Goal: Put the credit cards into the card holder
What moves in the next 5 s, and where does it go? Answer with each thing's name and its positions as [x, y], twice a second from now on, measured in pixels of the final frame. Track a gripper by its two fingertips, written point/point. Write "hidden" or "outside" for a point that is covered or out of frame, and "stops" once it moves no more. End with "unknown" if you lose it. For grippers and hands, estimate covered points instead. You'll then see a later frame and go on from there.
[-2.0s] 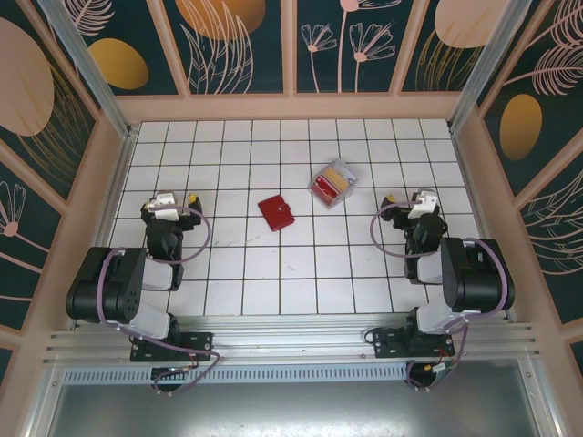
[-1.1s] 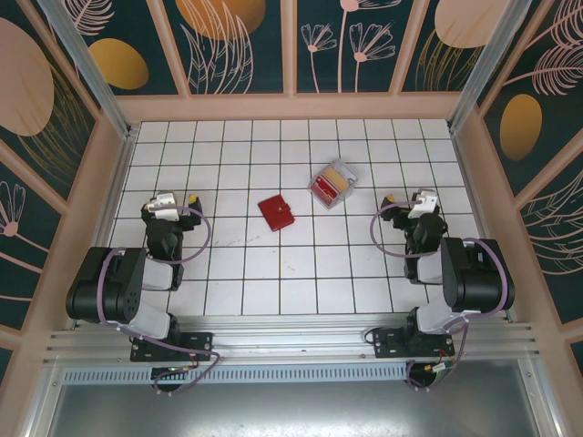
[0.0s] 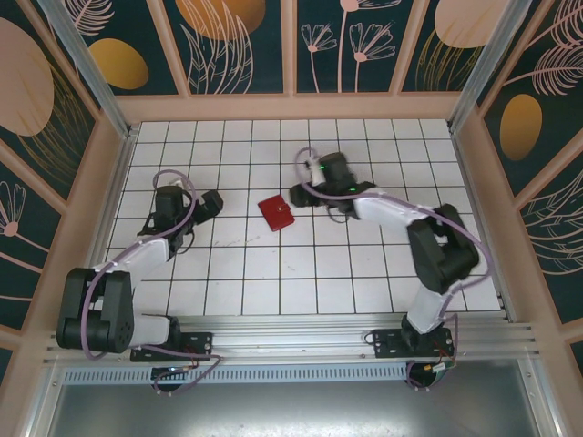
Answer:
robot's left gripper: [191, 210]/[216, 198] [208, 211]/[231, 196] [209, 213]/[233, 198] [213, 214]/[236, 199] [233, 210]/[253, 198] [261, 205]/[272, 194] [272, 204]/[274, 203] [264, 205]/[277, 196] [252, 199]/[268, 188] [262, 204]/[266, 201] [259, 207]/[260, 207]
robot's right gripper: [294, 194]/[312, 190] [274, 207]/[288, 200] [276, 213]/[287, 208] [280, 209]/[282, 208] [282, 209]/[282, 209] [283, 206]/[284, 206] [287, 208]/[287, 208] [298, 203]/[299, 203] [288, 191]/[288, 191] [288, 192]/[288, 192] [299, 200]/[307, 200]

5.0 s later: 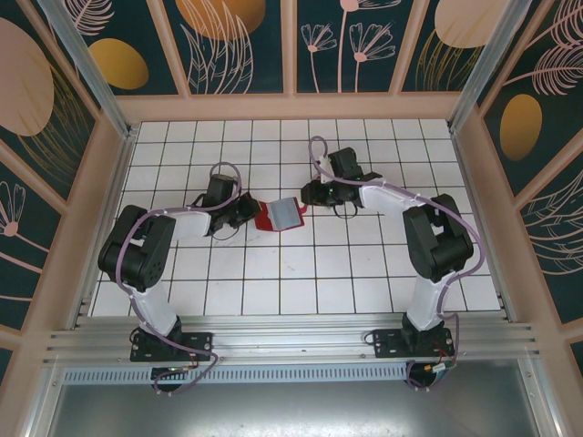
robot's right gripper: [302, 198]/[309, 198] [286, 206]/[294, 207] [288, 211]/[297, 212] [280, 213]/[289, 213] [284, 212]/[293, 212] [288, 211]/[298, 211] [287, 214]/[297, 214] [278, 213]/[288, 212] [272, 214]/[281, 215] [283, 200]/[293, 200] [283, 210]/[293, 210]

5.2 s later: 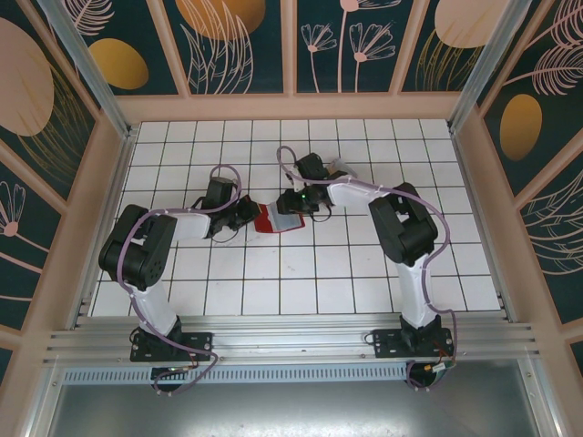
robot's left gripper: [258, 211]/[259, 211] [258, 215]/[259, 214] [252, 215]/[260, 209] [243, 219]/[253, 213] [249, 220]/[253, 218] [251, 223]/[252, 223] [252, 223]/[253, 222] [252, 222]/[255, 220] [245, 224]/[255, 222] [259, 220]/[271, 225] [265, 226]/[278, 233]
robot's right gripper: [280, 210]/[290, 210] [263, 216]/[272, 217] [261, 210]/[268, 212] [277, 203]/[286, 204] [286, 210]/[297, 210] [283, 211]/[294, 211] [271, 213]/[281, 214] [264, 217]/[272, 220] [266, 214]/[273, 219] [269, 212]/[275, 218] [271, 208]/[277, 215]

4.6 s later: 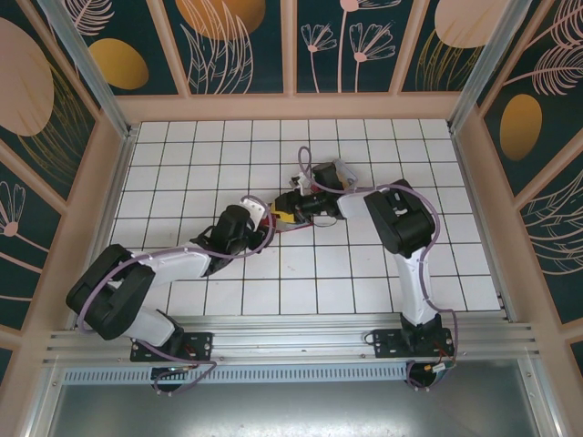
robot's left gripper: [259, 222]/[271, 228] [268, 223]/[280, 231] [276, 226]/[286, 234] [279, 225]/[285, 230] [284, 228]/[284, 228] [279, 228]/[280, 229] [280, 229]/[281, 229] [281, 228]/[281, 229] [281, 227]/[281, 228] [274, 224]/[286, 230] [252, 226]/[266, 231]
robot's right gripper: [271, 210]/[277, 216] [271, 208]/[277, 215] [271, 206]/[276, 214] [275, 204]/[280, 212] [277, 204]/[283, 212] [284, 199]/[292, 204] [286, 205]/[295, 210] [283, 204]/[293, 209] [286, 205]/[296, 210] [273, 200]/[283, 204] [262, 210]/[272, 214]

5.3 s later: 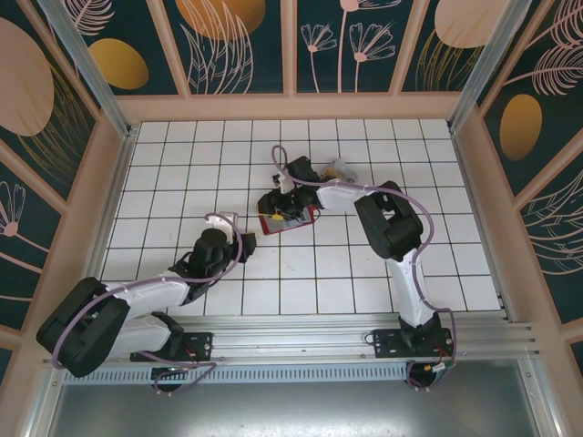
robot's left gripper: [238, 232]/[252, 233] [240, 215]/[254, 213] [279, 181]/[295, 181] [303, 182]/[317, 182] [306, 185]/[319, 185] stops
robot's right gripper: [258, 213]/[269, 216] [267, 186]/[278, 189] [334, 161]/[351, 162] [345, 173]/[363, 174] [346, 175]/[364, 175] [348, 174]/[363, 175] [348, 171]/[363, 172] [346, 173]/[362, 173] [347, 173]/[361, 173] [351, 169]/[360, 169] [352, 169]/[354, 169]

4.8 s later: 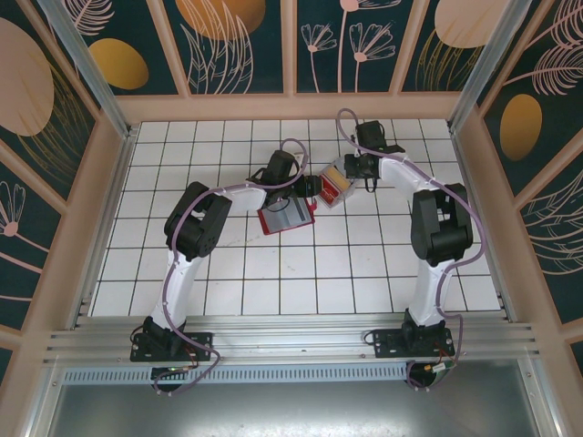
white credit card: [344, 170] [346, 166] [334, 175] [302, 203] [291, 214] [287, 212] [283, 212] [278, 213] [272, 214] stops
robot's left gripper: [307, 185]/[319, 185] [307, 185]/[319, 185] [304, 189]/[317, 188] [269, 189]/[283, 188] [252, 226]/[262, 224] [252, 225]/[258, 225] [253, 225]/[258, 225] [253, 225]/[258, 225] [253, 225]/[258, 225] [252, 219]/[258, 218] [254, 183]/[261, 182]
robot's right gripper: [352, 169]/[356, 169] [351, 167]/[352, 167] [347, 156]/[348, 156] [315, 197]/[315, 197] [298, 213]/[299, 213] [295, 210]/[295, 211] [291, 209]/[291, 209] [282, 211]/[283, 211] [274, 214]/[276, 214] [281, 210]/[289, 210] [299, 215]/[307, 215]

